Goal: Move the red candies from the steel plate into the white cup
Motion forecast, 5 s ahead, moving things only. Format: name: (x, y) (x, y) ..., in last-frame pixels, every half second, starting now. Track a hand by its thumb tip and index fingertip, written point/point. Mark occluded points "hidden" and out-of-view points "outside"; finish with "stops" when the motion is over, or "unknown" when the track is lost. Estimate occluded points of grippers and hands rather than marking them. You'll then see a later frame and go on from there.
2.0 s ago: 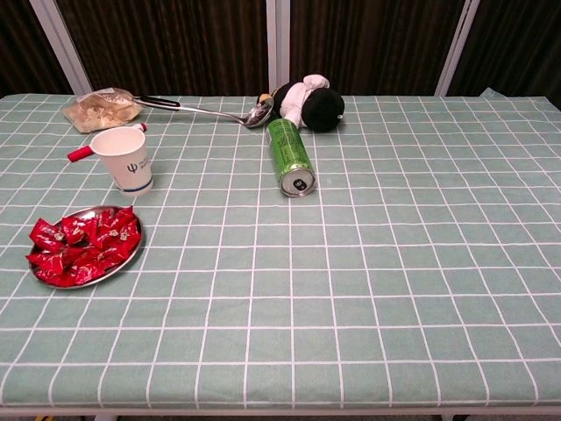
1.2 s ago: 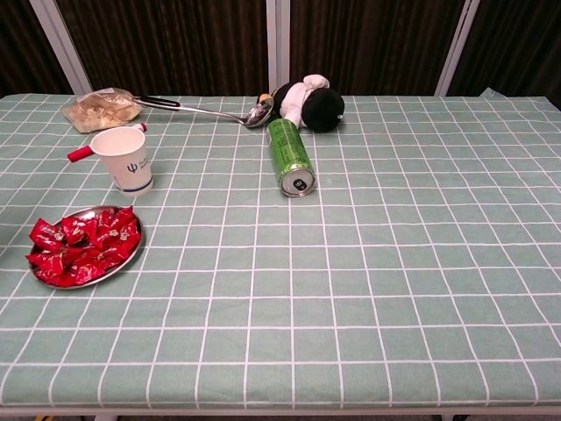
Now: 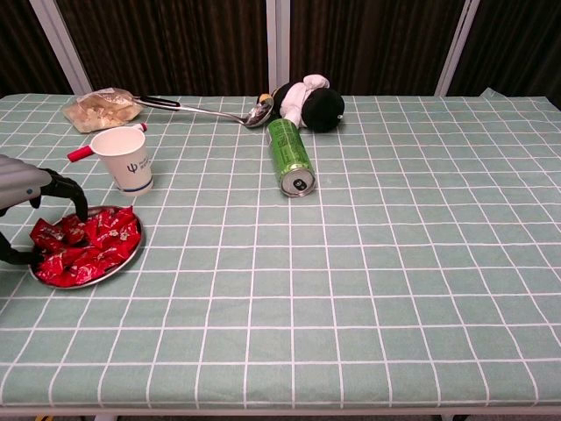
red wrapped candy: (74, 231) (74, 235) (67, 235) (61, 192) (83, 141) (110, 130) hidden hidden hidden hidden hidden
red wrapped candy: (63, 258) (68, 257) (75, 257) (75, 257) (75, 257) (75, 257) (75, 257) (75, 257) (76, 256) (72, 252) (68, 248)
red wrapped candy: (90, 231) (88, 233) (81, 237) (75, 238) (73, 239) (73, 239) (73, 239) (73, 239) (73, 239) (67, 235) (62, 234)
red wrapped candy: (105, 222) (103, 224) (101, 222) (101, 222) (101, 222) (101, 222) (101, 222) (101, 222) (101, 223) (91, 225) (86, 225)
red wrapped candy: (47, 235) (44, 237) (41, 248) (39, 249) (39, 249) (39, 249) (39, 249) (39, 251) (44, 252) (43, 251) (37, 251)
left robot hand: (41, 258)/(83, 220) (53, 253)/(75, 230) (63, 240)/(60, 229) (57, 196)/(55, 188) (79, 146)/(76, 139) (107, 132)/(103, 127) (79, 146)/(94, 109) (57, 226)/(91, 176) (71, 265)/(112, 220) (78, 267)/(106, 239) (83, 258)/(97, 239)

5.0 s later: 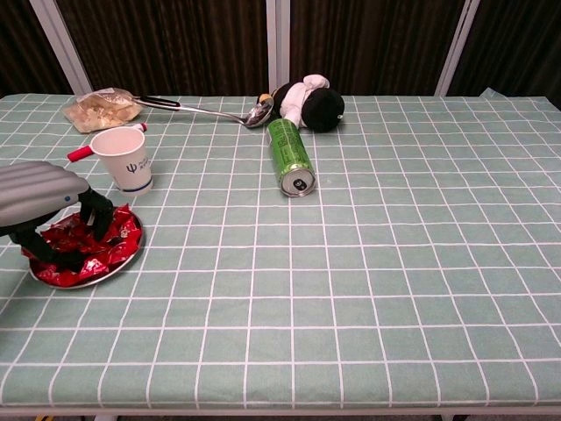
red wrapped candy: (90, 248) (89, 247) (91, 229) (92, 154) (106, 128) (112, 139) hidden (116, 155) stops
red wrapped candy: (86, 225) (86, 225) (88, 224) (90, 224) (90, 224) (90, 224) (90, 224) (90, 224) (90, 224) (92, 223) (100, 221)
left robot hand: (83, 258)/(97, 239) (89, 249)/(92, 241) (91, 229)/(92, 221) (92, 154)/(90, 148) (106, 127)/(105, 120) (104, 135)/(108, 129) (74, 153)/(88, 137) (25, 203)/(51, 167) (22, 262)/(65, 218) (31, 264)/(72, 229) (51, 261)/(89, 230)

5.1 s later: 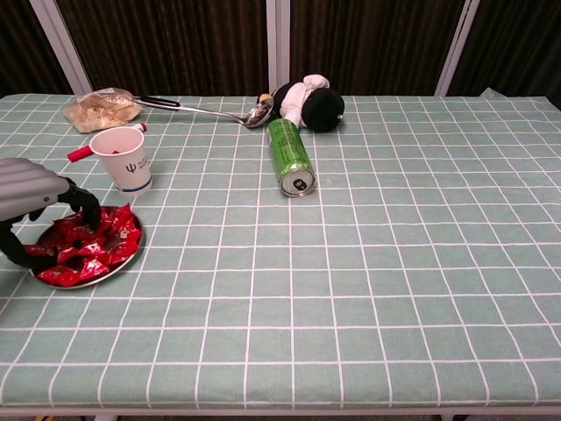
red wrapped candy: (72, 250) (75, 243) (76, 236) (71, 200) (79, 139) (109, 128) (124, 146) stops
red wrapped candy: (39, 253) (39, 261) (45, 267) (49, 265) (53, 262) stops
left robot hand: (55, 261)/(93, 230) (67, 253)/(88, 236) (80, 245)/(85, 235) (82, 204)/(83, 198) (93, 141)/(94, 134) (117, 125)/(119, 118) (117, 133)/(126, 123) (84, 143)/(99, 123) (41, 181)/(61, 156) (29, 233)/(54, 205) (38, 239)/(65, 203)

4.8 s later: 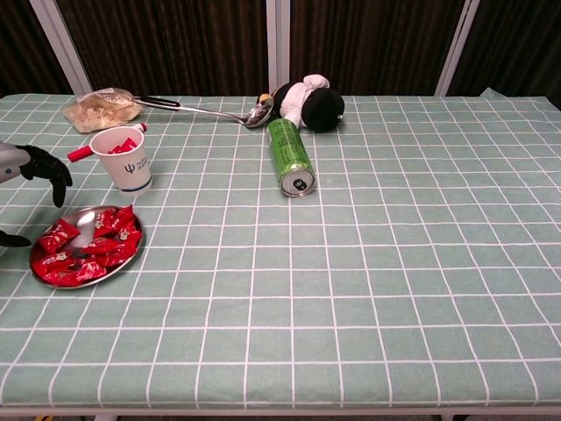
red wrapped candy: (58, 235) (70, 230) (71, 230) (70, 230) (70, 232) (65, 192) (85, 136) (112, 133) (120, 151) stops
left robot hand: (31, 243)/(59, 206) (49, 233)/(75, 197) (63, 243)/(89, 206) (67, 247)/(85, 217) (63, 245)/(77, 224) (58, 202)/(69, 184) (79, 145)/(88, 127) (109, 139)/(117, 125) (75, 121)/(97, 74) (50, 185)/(66, 160) (94, 225)/(128, 195)

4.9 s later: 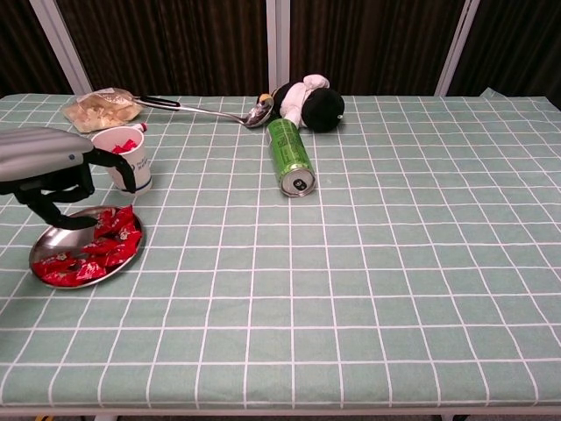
red wrapped candy: (105, 222) (81, 231) (67, 236) (68, 235) (72, 233) (73, 234) (70, 219) (90, 171) (115, 131) (126, 147) (126, 147)
red wrapped candy: (123, 218) (102, 227) (92, 229) (94, 228) stops
left robot hand: (96, 222)/(131, 191) (82, 236)/(114, 209) (64, 240)/(94, 216) (58, 237)/(85, 217) (64, 236)/(86, 218) (63, 241)/(82, 226) (64, 227)/(75, 212) (87, 178)/(93, 162) (110, 133)/(119, 115) (88, 146)/(111, 121) (68, 189)/(89, 167)

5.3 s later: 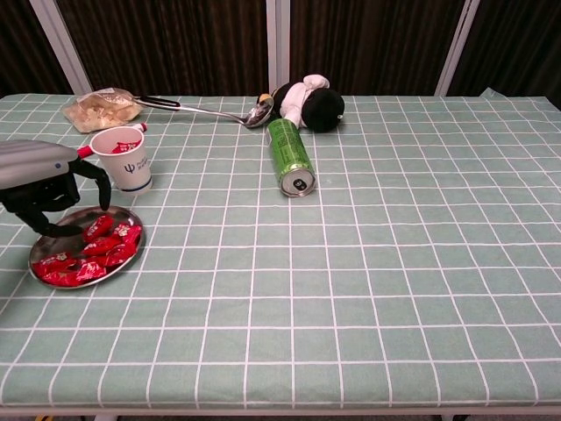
red wrapped candy: (97, 227) (97, 227) (92, 227) (87, 225) (84, 182) (92, 127) (116, 139) stops
left robot hand: (82, 230)/(104, 209) (84, 242)/(107, 222) (78, 240)/(99, 223) (78, 233)/(91, 218) (82, 190)/(86, 174) (87, 133)/(95, 114) (100, 139)/(124, 116) (54, 164)/(73, 140) (56, 232)/(80, 204) (53, 266)/(80, 234) (53, 271)/(80, 239)

